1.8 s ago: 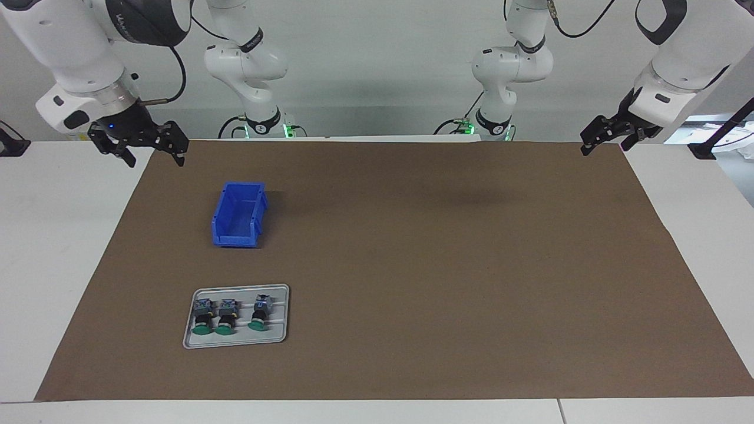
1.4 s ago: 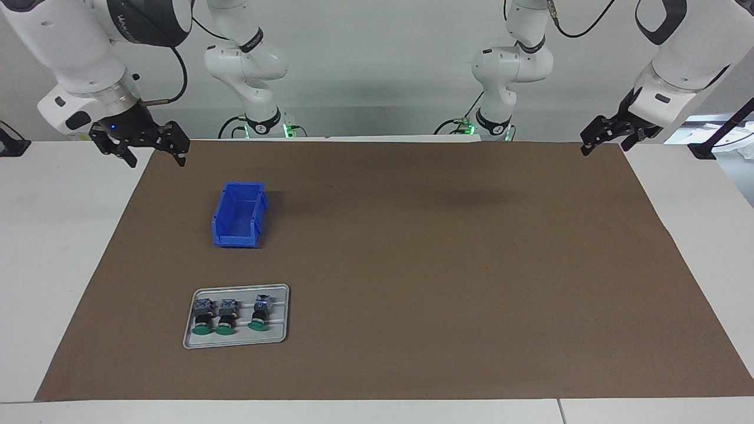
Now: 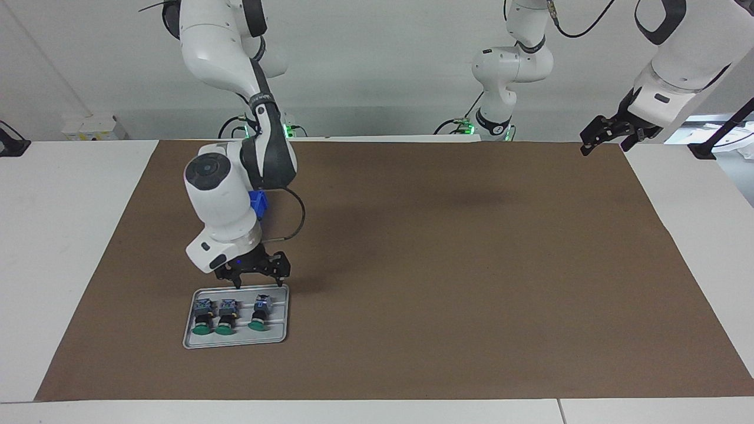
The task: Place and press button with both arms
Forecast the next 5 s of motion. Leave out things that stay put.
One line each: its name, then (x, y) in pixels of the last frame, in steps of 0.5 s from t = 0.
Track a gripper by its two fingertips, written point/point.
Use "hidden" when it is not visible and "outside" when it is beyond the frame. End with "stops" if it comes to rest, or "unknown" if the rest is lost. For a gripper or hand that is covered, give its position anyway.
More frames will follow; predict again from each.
green-capped push button: (260, 312) (260, 312) (260, 312) (258, 312) (261, 305) (311, 261) (359, 231) (393, 228) (400, 236) (405, 236) (406, 236)
robot's right gripper: (240, 285)/(278, 284) (239, 298)/(272, 299) (241, 305)/(270, 305) (247, 305)/(268, 306) (252, 299)/(265, 299) (285, 246)/(298, 247) (362, 213)/(373, 218) (398, 224)/(401, 233) (409, 228)/(410, 238) (410, 228)/(411, 243) (405, 220)/(412, 247)

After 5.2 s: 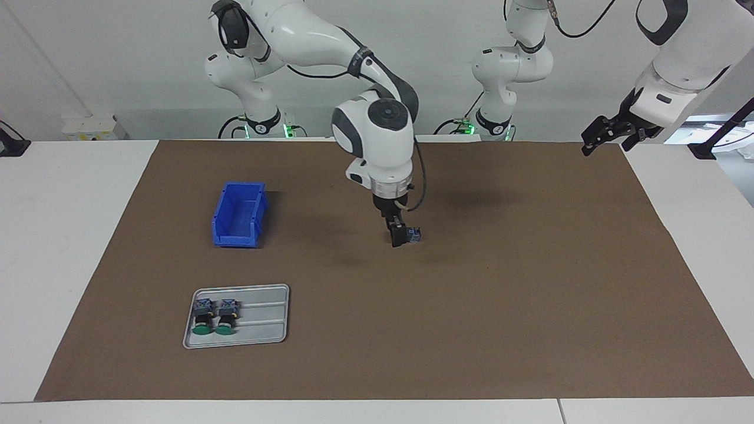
robot's left gripper: (588, 152)/(625, 147) (589, 153)/(624, 145) (568, 163)/(596, 146) (511, 181)/(525, 155) (459, 204)/(463, 177) (424, 221)/(424, 195) (408, 236)/(405, 210) (401, 242)/(397, 217) (399, 243)/(396, 224) (399, 244)/(396, 227) (396, 240)/(395, 231)
robot's right gripper: (373, 216)/(384, 244) (262, 194)/(288, 217) (175, 154)/(214, 163) (161, 154)/(201, 157) (151, 151)/(192, 152) stops

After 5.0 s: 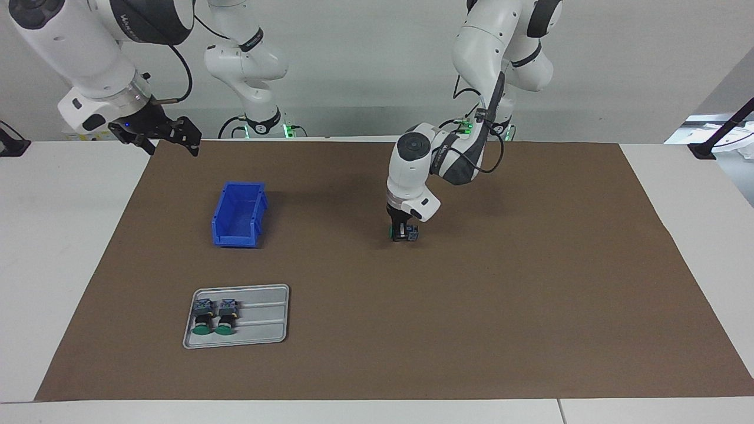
green-capped push button: (404, 233) (413, 232) (422, 231) (427, 232) (439, 229) (439, 224) (434, 222) (434, 225) stops
robot's left gripper: (396, 240)/(395, 231) (399, 242)/(398, 232) (420, 241)/(417, 231) (418, 239)/(416, 229) (432, 237)/(430, 227) (436, 229)/(434, 220) (430, 223)/(427, 214) (430, 229)/(427, 220) stops

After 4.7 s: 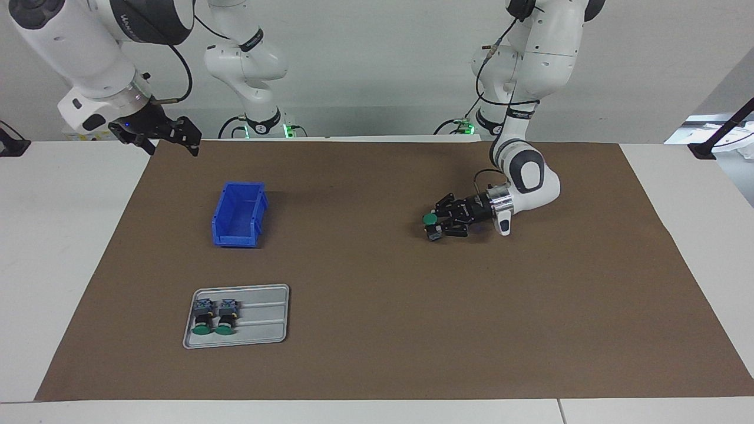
robot's left gripper: (428, 230)/(425, 221) (429, 232)/(425, 219) (434, 237)/(427, 219) (439, 239)/(430, 215) (440, 237)/(431, 213) (444, 230)/(437, 205) (457, 222)/(454, 198) (461, 220)/(464, 198) (455, 214)/(469, 196) (453, 213)/(474, 198) (446, 215)/(451, 212)

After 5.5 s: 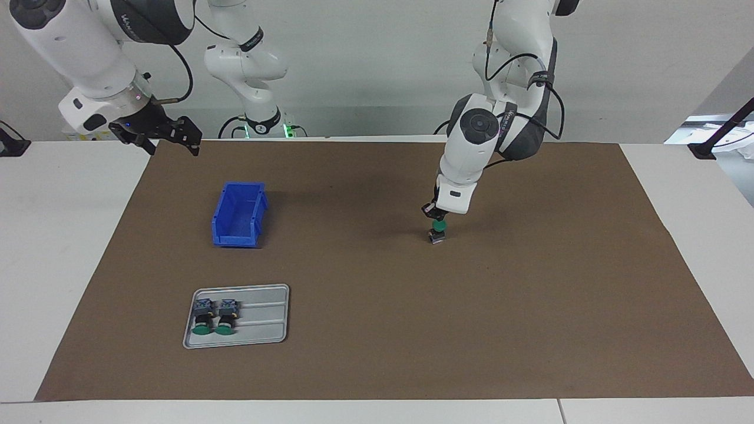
robot's left gripper: (439, 219)/(439, 219) (439, 223)/(439, 223) (440, 224)/(440, 224) (439, 225)/(440, 224) (442, 224)/(442, 224) (470, 219)/(478, 214) (536, 214)/(561, 202) (577, 191)/(607, 182) (579, 165)/(611, 157) (588, 151)/(623, 142) (591, 149)/(627, 140)
robot's right gripper: (154, 151)/(195, 152) (154, 151)/(195, 152) (154, 151)/(195, 152) (155, 151)/(195, 151) (156, 150)/(196, 151) (170, 157)/(212, 155) (250, 165)/(291, 160) (370, 176)/(408, 173) (425, 214)/(459, 210) (424, 233)/(455, 229) (424, 234)/(453, 229)

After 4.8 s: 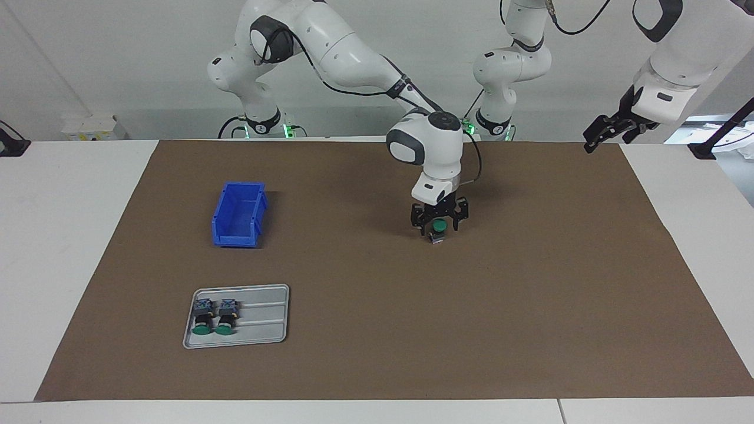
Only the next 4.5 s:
green-capped push button: (437, 231) (438, 231) (422, 233) (359, 226) (274, 211) (223, 204) (231, 212) (230, 227) stops
robot's right gripper: (424, 234)/(454, 230) (430, 236)/(445, 234) (419, 240)/(433, 239) (306, 217)/(322, 215) (211, 203)/(227, 199) (221, 213)/(235, 210) (226, 215)/(240, 211) (207, 206)/(242, 197) (162, 169)/(203, 161) (138, 158)/(182, 154)

